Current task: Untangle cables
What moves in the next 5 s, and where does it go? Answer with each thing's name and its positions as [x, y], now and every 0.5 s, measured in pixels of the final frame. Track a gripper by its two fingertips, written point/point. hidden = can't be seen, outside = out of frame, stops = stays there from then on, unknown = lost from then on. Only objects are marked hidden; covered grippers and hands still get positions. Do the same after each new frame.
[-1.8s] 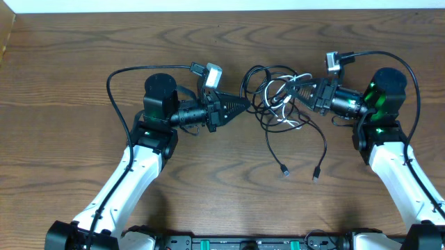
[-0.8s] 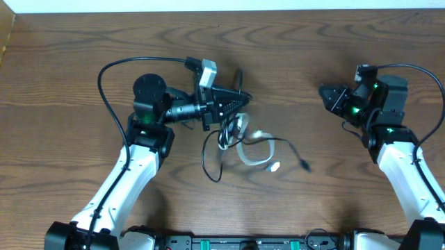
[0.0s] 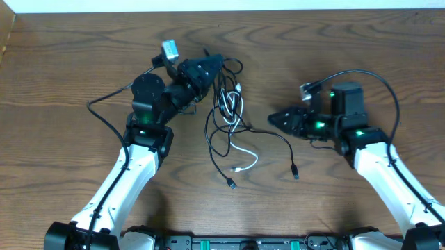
black cable bundle: [233, 119] [234, 122] [233, 121] [233, 117] [232, 114] [228, 114] [225, 113] [238, 100] [262, 89] [276, 93] [282, 108]
white cable: [235, 120] [238, 119] [238, 120] [237, 119] [236, 118] [236, 120] [235, 123] [261, 110] [301, 104] [320, 105] [323, 111]
robot's left gripper: [219, 56]/[220, 55] [219, 60]/[219, 59] [221, 61]/[221, 59] [226, 62]/[226, 61] [226, 63]/[226, 61] [227, 63]/[226, 62] [202, 46]/[201, 45] [184, 37]/[184, 37] [184, 47]/[185, 47] [189, 67]/[189, 68] [189, 85]/[197, 82]
robot's right gripper: [268, 119]/[275, 122] [250, 126]/[258, 136] [240, 121]/[245, 131] [231, 114]/[234, 124] [229, 114]/[231, 127] [225, 113]/[225, 115] [235, 132]/[235, 132] [293, 120]/[293, 120] [374, 111]/[374, 111] [384, 112]/[384, 112] [359, 109]/[359, 109]

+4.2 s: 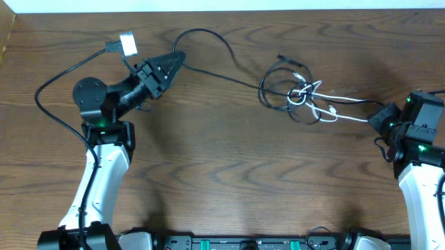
black cable bundle: [272, 84] [278, 99] [285, 114] [286, 117] [286, 117] [287, 117] [287, 117] [287, 117] [287, 117] [282, 119] [276, 117]
white cable: [318, 102] [321, 108] [324, 113] [320, 114] [324, 118] [325, 120] [325, 120] [324, 120] [322, 121] [310, 121] [301, 113]
robot's left gripper: [183, 54]/[183, 55] [188, 70]/[190, 72] [197, 103]/[208, 88] [227, 111]/[247, 96] [232, 113]/[254, 98] [231, 119]/[253, 103] [231, 119]/[253, 103] [231, 120]/[253, 103] [231, 120]/[253, 103] [231, 121]/[253, 104] [239, 125]/[259, 110]
robot's right gripper: [383, 112]/[383, 112] [378, 112]/[378, 112] [347, 107]/[347, 107] [321, 116]/[333, 121] [346, 142]/[370, 169] [363, 96]/[392, 120] [337, 88]/[360, 102] [300, 110]/[313, 116] [312, 117]/[326, 126] [310, 118]/[310, 118] [300, 107]/[300, 107]

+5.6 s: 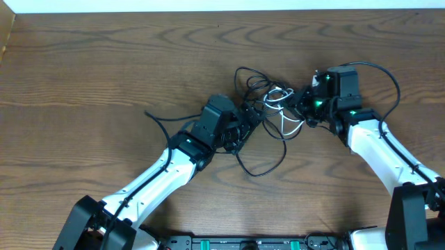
black cable bundle: [266, 112] [256, 119] [255, 119] [253, 115] [249, 112] [234, 112] [239, 113] [246, 115] [246, 114] [242, 107] [239, 99]
white cable: [282, 108] [268, 117] [261, 117] [258, 120] [258, 121] [256, 120] [248, 115] [256, 118] [257, 117] [262, 116] [266, 115]
robot's left gripper: [249, 134]/[266, 113] [243, 130]/[253, 103] [236, 115]/[237, 114] [236, 91]/[237, 91] [238, 90]/[238, 90] [207, 78]/[207, 78] [229, 91]/[230, 91] [236, 90]/[237, 90] [246, 88]/[247, 88] [251, 77]/[251, 77] [220, 60]/[220, 60]
robot's right gripper: [281, 101]/[281, 101] [264, 109]/[264, 109] [259, 114]/[259, 114] [272, 132]/[272, 132] [315, 146]/[315, 146] [351, 140]/[354, 143] [292, 108]/[303, 113] [254, 125]/[261, 124] [249, 117]/[256, 121] [255, 124]/[258, 127] [288, 141]/[288, 141]

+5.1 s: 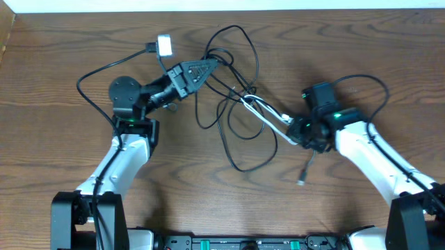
black cable bundle: [238, 98] [222, 89] [220, 92] [218, 100] [220, 101] [230, 109] [233, 109] [230, 105] [228, 104] [227, 104] [231, 107]
white cable: [267, 115] [282, 112] [301, 124] [262, 105] [259, 102] [262, 113] [263, 118] [260, 118] [257, 118] [257, 119] [271, 115]
robot's left gripper: [213, 61]/[213, 61] [188, 60]/[188, 60] [187, 62]/[187, 62] [205, 69]/[206, 69] [207, 70]/[207, 70] [231, 89]/[231, 89] [232, 82]/[232, 82] [227, 68]/[227, 68] [227, 67]/[227, 67] [227, 67]/[227, 67] [230, 76]/[230, 76]
robot's right gripper: [297, 136]/[297, 136] [362, 142]/[362, 142] [393, 153]/[393, 153] [364, 129]/[368, 135] [301, 106]/[311, 105] [264, 107]/[272, 99] [257, 104]/[268, 94] [249, 111]/[257, 98] [236, 108]/[242, 96] [233, 96]/[234, 95] [255, 92]/[255, 92]

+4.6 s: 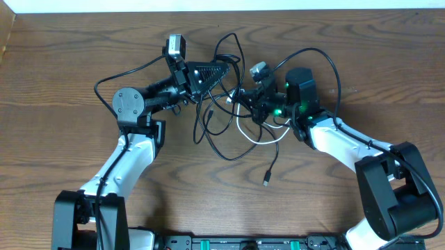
black cable bundle: [227, 103] [232, 108] [234, 109] [235, 111] [236, 111] [236, 111] [237, 110] [229, 105] [203, 104] [174, 117] [192, 125]
white cable: [258, 119] [274, 115] [277, 116] [279, 117] [280, 117] [279, 113] [308, 99] [351, 94] [385, 110] [419, 133] [399, 134]
robot's left gripper: [227, 67]/[227, 66] [231, 81]/[232, 81] [233, 88]/[233, 88] [234, 97]/[234, 98] [234, 97]/[234, 98] [234, 97]/[234, 98] [234, 97]/[234, 98] [233, 99]/[233, 99] [160, 78]/[160, 78] [136, 91]/[136, 90] [202, 103]/[202, 102]
robot's right gripper: [235, 98]/[235, 98] [266, 83]/[266, 83] [294, 98]/[294, 98] [293, 112]/[312, 112] [282, 120]/[305, 119] [286, 119]/[292, 118] [319, 81]/[319, 81] [430, 70]/[430, 70] outside outside [387, 110]/[389, 112]

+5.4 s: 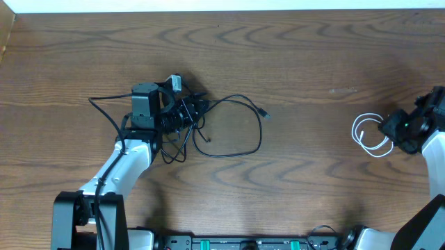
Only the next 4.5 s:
white cable: [371, 135] [371, 135] [379, 131] [386, 120] [420, 122] hidden hidden hidden hidden [439, 130]
robot's right gripper: [384, 123]/[397, 135] [382, 130]/[405, 157] [390, 140]/[395, 146] [400, 129]/[400, 129] outside outside outside outside outside [425, 115]/[435, 128]

